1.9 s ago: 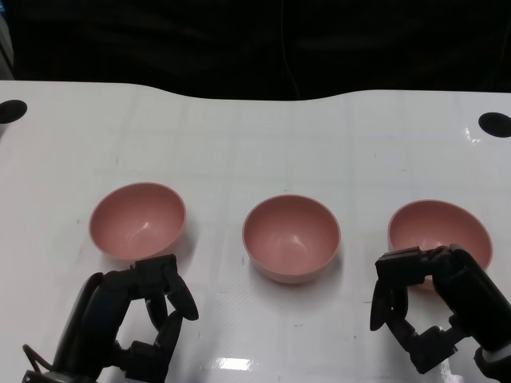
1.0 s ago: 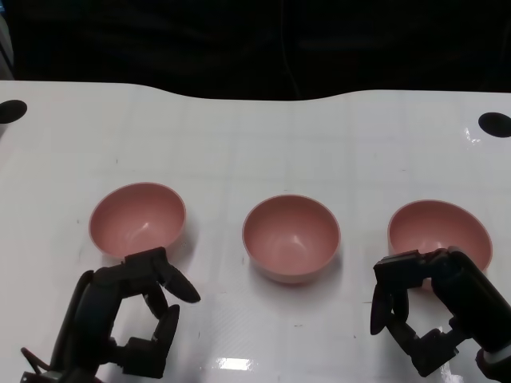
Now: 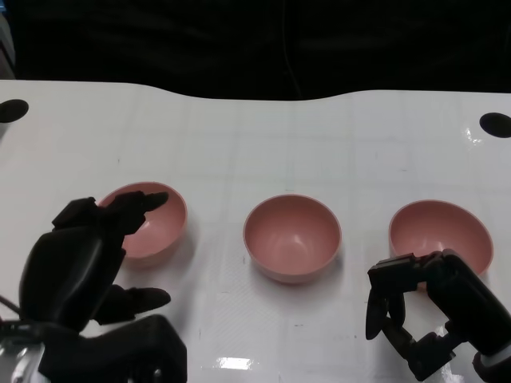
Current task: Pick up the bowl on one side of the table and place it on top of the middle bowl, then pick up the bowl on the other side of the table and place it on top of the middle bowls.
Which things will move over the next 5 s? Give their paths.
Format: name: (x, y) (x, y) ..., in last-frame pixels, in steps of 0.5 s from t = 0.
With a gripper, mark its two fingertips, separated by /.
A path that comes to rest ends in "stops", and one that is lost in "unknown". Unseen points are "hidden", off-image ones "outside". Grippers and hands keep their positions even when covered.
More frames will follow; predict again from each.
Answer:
pink bowl: (139, 224) (139, 224) (139, 224) (136, 224) (144, 206) (181, 185) (245, 187) (286, 198) (291, 223) (294, 238) (293, 237)
left gripper: (169, 298)/(167, 196) (164, 281)/(156, 187) (165, 278)/(156, 207) (162, 274)/(162, 224) (168, 253)/(173, 218) (199, 232)/(204, 200) (248, 236)/(260, 202) (280, 245)/(298, 200) (285, 263)/(311, 192) (283, 275)/(314, 186) (271, 290)/(301, 197)
right gripper: (382, 320)/(370, 337) (382, 320)/(370, 337) (381, 321)/(368, 338) (380, 322)/(367, 339) (379, 323)/(365, 340) (377, 323)/(364, 341) stops

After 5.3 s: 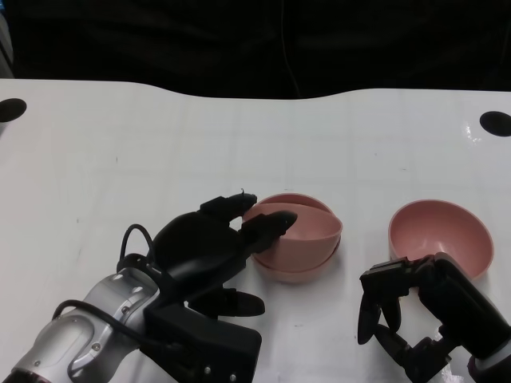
pink bowl: (440, 244) (440, 244) (440, 244) (440, 244) (440, 244) (440, 244) (440, 244) (440, 244) (438, 239) (427, 212) (408, 189)
left gripper: (263, 306)/(295, 216) (262, 302)/(293, 212) (261, 297)/(290, 208) (249, 294)/(274, 215) (212, 300)/(235, 265) (174, 314)/(201, 324) (165, 316)/(189, 327) (167, 313)/(191, 325) (172, 312)/(197, 325) stops
right gripper: (376, 326)/(361, 343) (376, 326)/(361, 343) (376, 326)/(361, 343) (375, 325)/(360, 342) (375, 323)/(360, 339) (380, 301)/(357, 292) (409, 288)/(380, 221) (433, 292)/(395, 218) (439, 289)/(393, 238) (419, 267)/(391, 231) (394, 248)/(382, 224)

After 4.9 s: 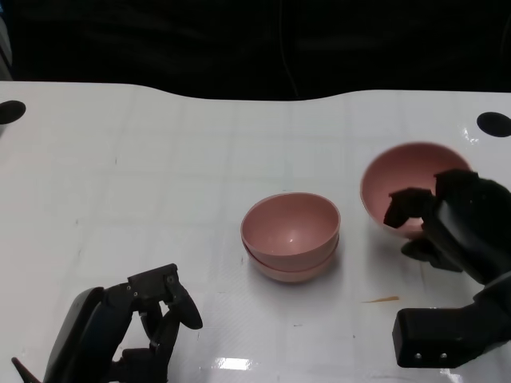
pink bowl: (418, 191) (367, 182) (317, 174) (310, 191) (304, 207) (300, 215) (298, 217) (295, 219) (293, 224) stops
left gripper: (174, 313)/(199, 326) (175, 315)/(199, 329) (176, 318)/(199, 332) (179, 320)/(199, 333) (181, 323)/(200, 333) (183, 326)/(201, 335) (185, 329)/(202, 338) (186, 333)/(204, 342) stops
right gripper: (402, 250)/(390, 225) (360, 242)/(349, 222) (319, 234)/(309, 219) (317, 246)/(305, 227) (315, 259)/(300, 236) (317, 261)/(296, 231) (322, 255)/(293, 217) (327, 249)/(289, 203) (331, 276)/(288, 218) (337, 291)/(296, 225) (346, 297)/(310, 226)

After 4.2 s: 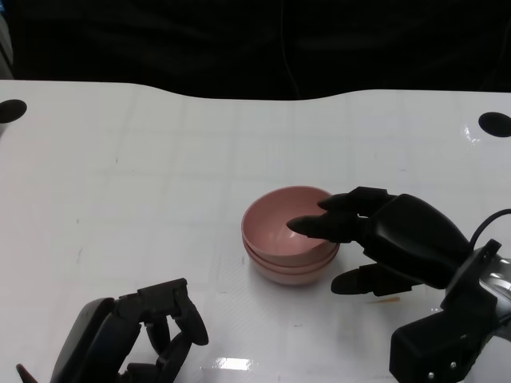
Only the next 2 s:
right gripper: (332, 286)/(287, 224) (341, 293)/(302, 225) (349, 300)/(316, 227) (362, 306)/(333, 240) (391, 306)/(362, 300)

